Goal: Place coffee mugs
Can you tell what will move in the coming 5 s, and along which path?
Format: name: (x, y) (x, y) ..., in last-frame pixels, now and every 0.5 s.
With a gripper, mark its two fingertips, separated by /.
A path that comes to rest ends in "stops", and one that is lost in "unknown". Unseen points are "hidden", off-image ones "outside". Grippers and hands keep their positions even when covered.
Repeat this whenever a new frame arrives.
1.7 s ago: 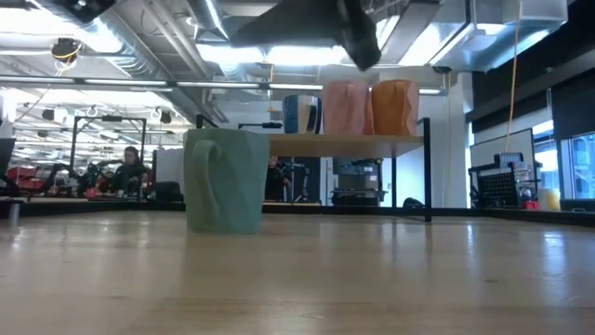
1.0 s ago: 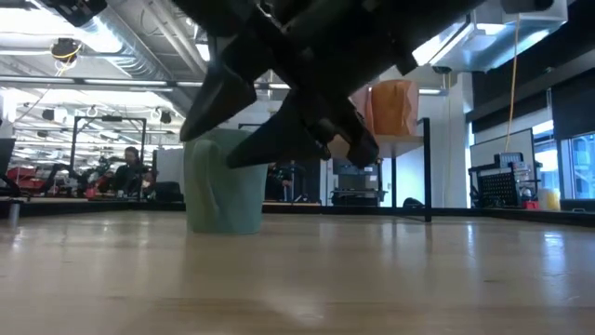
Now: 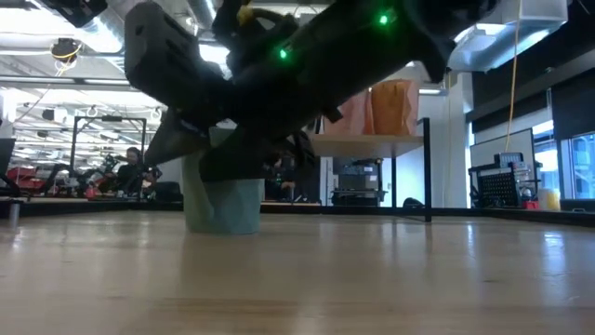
green mug: (223, 181) (241, 163) (257, 145) (270, 127) (282, 109) (286, 106) (266, 84) (248, 126) (241, 157) (237, 177) (240, 177)
robot's left gripper: (74, 3)/outside (74, 3)/outside (74, 3)/outside outside outside (68, 1)/outside (68, 0)/outside outside outside (84, 2)/outside (85, 5)/outside
robot's right gripper: (152, 156)/(189, 172) (172, 168)/(176, 169) (188, 100)/(190, 100) (238, 64)/(239, 65) (244, 71)/(245, 71) (249, 80)/(250, 80) (236, 56)/(236, 56) (198, 67)/(198, 68) (178, 146)/(179, 146) (178, 155)/(182, 157) (208, 181)/(221, 184)

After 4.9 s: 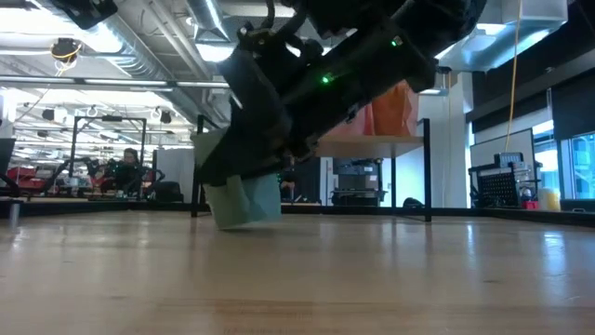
green mug: (238, 177) (247, 179) (257, 181) (259, 183) (252, 183) (245, 183) (244, 183) (244, 183) (248, 183) (248, 183) (237, 168)
robot's left gripper: (84, 5)/outside (86, 3)/outside (86, 3)/outside (84, 2)/outside (103, 15)/outside (99, 14)/outside (98, 15)/outside (97, 19)/(81, 1) (101, 21)/(85, 3) (102, 20)/(85, 4) (96, 17)/outside
robot's right gripper: (199, 178)/(210, 180) (257, 188)/(270, 191) (270, 186)/(286, 189) (243, 197)/(254, 194) (261, 197)/(263, 192) (263, 147)/(295, 165) (227, 140)/(257, 159) (213, 151)/(243, 170) (245, 156)/(273, 165) (251, 175)/(268, 179) (256, 174)/(260, 174)

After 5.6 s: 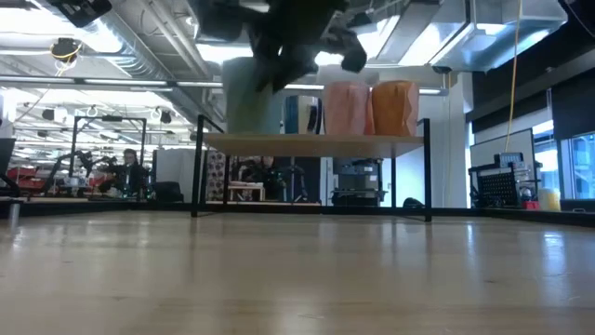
green mug: (253, 97) (269, 101) (285, 105) (301, 109) stops
robot's left gripper: outside (86, 2)/outside (97, 7)/outside (99, 8)/outside (100, 8)/outside (102, 10)/outside outside outside outside outside (176, 2)/(176, 2)
robot's right gripper: (260, 89)/(263, 90) (291, 72)/(294, 73) (297, 92)/(300, 93) (300, 101)/(302, 101) (297, 104)/(306, 104) (295, 89)/(316, 93) outside outside outside outside (481, 22)/(481, 22)

